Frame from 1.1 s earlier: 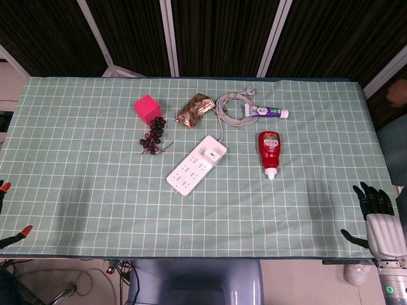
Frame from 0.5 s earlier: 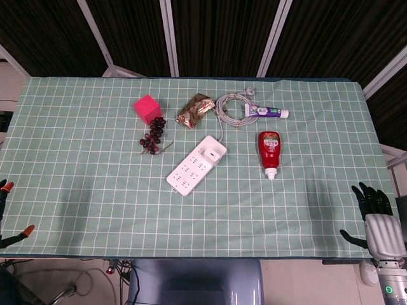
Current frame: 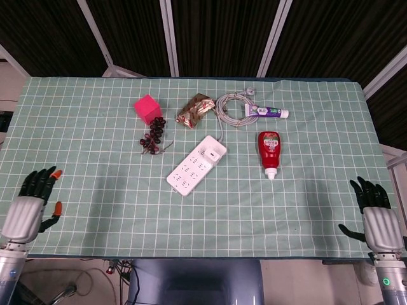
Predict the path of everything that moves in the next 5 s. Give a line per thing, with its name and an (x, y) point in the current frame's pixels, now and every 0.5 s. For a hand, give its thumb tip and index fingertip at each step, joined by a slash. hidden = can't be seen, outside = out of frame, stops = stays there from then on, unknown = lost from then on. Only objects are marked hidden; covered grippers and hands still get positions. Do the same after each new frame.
left robot hand: (59, 203)/(61, 171) (129, 194)/(144, 170) (163, 194)/(179, 173) (175, 196)/(190, 176) (180, 198)/(195, 180) stops
right robot hand: (339, 225)/(350, 180) (322, 212)/(328, 166) (300, 199)/(297, 153) (271, 192)/(259, 148) (247, 189)/(230, 147) (228, 179)/(210, 148) (219, 169)/(205, 148) (212, 164)/(199, 148) (211, 161)/(201, 146) stops

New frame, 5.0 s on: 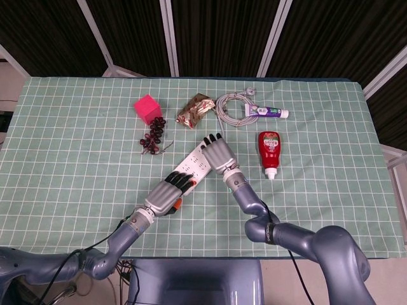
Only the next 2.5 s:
left robot hand: (181, 199)/(195, 182) (181, 200)/(195, 184) (178, 199)/(192, 180) (151, 193)/(158, 167) (107, 184)/(104, 149) (70, 199)/(61, 163)
right robot hand: (211, 160)/(202, 146) (211, 159)/(203, 146) (214, 155)/(204, 140) (230, 164)/(222, 148) (256, 181)/(251, 165) (268, 191)/(260, 167)

